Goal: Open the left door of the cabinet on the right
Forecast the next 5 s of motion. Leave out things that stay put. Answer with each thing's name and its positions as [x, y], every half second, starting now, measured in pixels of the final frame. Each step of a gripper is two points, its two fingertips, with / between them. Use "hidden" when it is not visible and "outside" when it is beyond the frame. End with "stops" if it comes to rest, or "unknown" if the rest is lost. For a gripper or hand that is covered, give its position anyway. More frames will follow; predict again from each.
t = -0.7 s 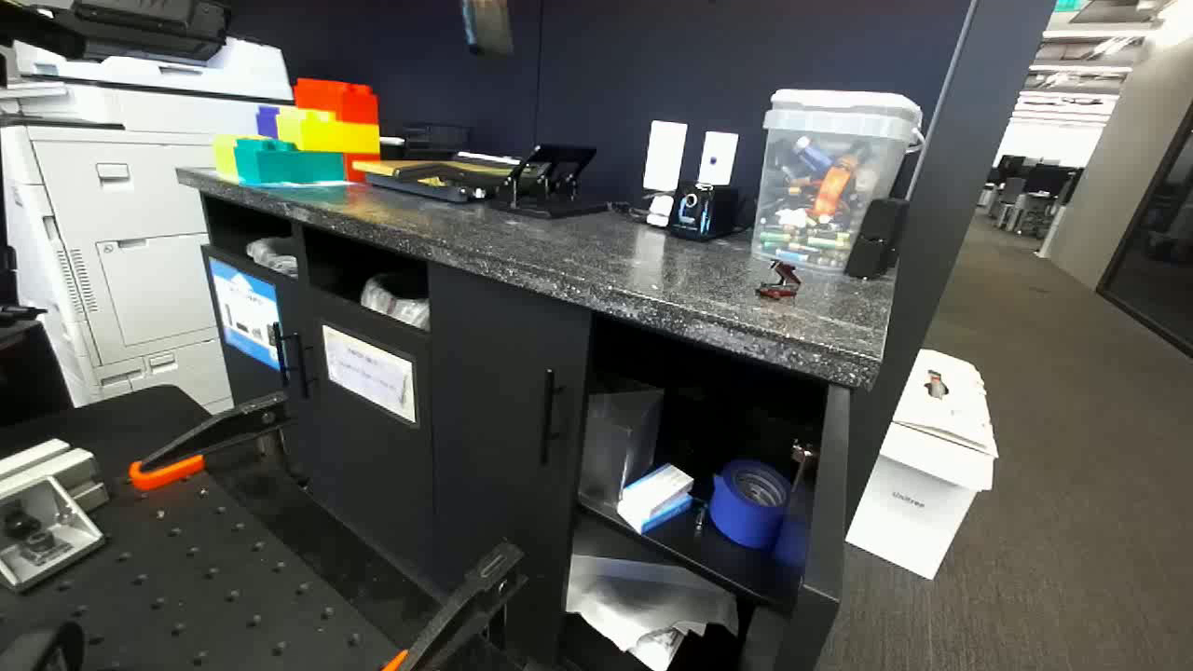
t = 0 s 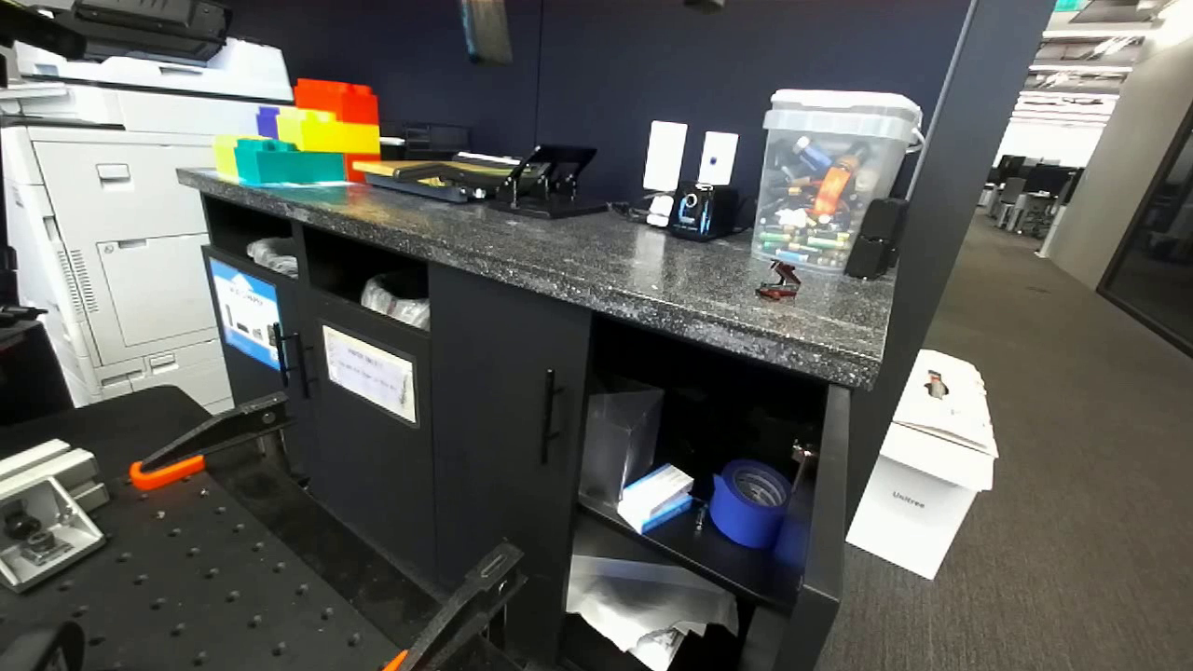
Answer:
black cabinet door with handle: [505, 447] [505, 447] [505, 447] [505, 447] [505, 447] [505, 447] [505, 447] [505, 447] [499, 451] [481, 456] [457, 462]
robot gripper: [490, 62]/[705, 9] [479, 185]/[614, 173] [473, 300]/[536, 322] [498, 356]/[543, 374] [522, 405]/[552, 420] [531, 408]/[561, 421] [541, 409]/[558, 418] [547, 414]/[555, 418] [534, 419]/[542, 423] [496, 424]/[504, 428] [446, 429]/[455, 433]

